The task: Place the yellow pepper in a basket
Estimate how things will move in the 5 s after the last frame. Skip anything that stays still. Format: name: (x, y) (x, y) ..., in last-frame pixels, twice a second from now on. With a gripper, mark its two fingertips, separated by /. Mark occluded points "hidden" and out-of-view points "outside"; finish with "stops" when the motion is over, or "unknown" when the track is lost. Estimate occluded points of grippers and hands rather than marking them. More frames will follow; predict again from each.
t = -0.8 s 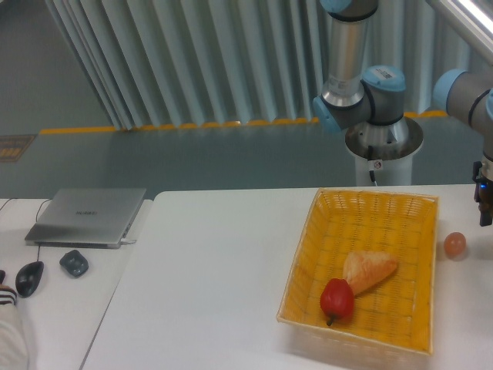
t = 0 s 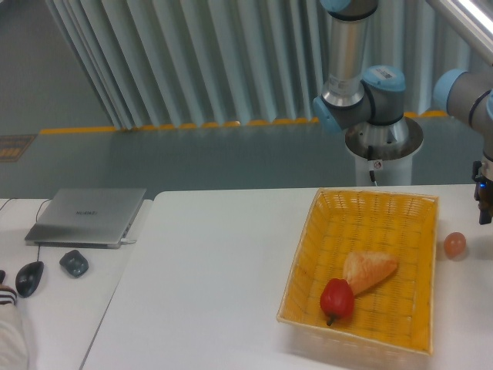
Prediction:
yellow bell pepper: hidden hidden hidden hidden hidden hidden hidden hidden hidden (483, 240) (448, 227)
gripper: outside/(488, 225) outside/(489, 222) outside outside outside outside outside outside outside outside (452, 236)/(447, 223)

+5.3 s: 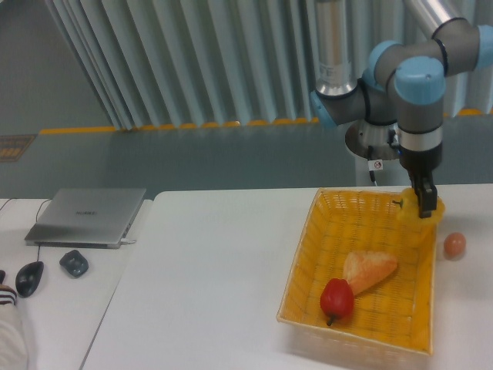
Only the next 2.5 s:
yellow bell pepper: (421, 208) (397, 196) (368, 235) (375, 230) stops
gripper: (423, 213)/(419, 201) (399, 199)/(395, 188) (385, 206)/(378, 179) (393, 205)/(385, 179) (446, 221)/(430, 192) (479, 250)/(463, 218)

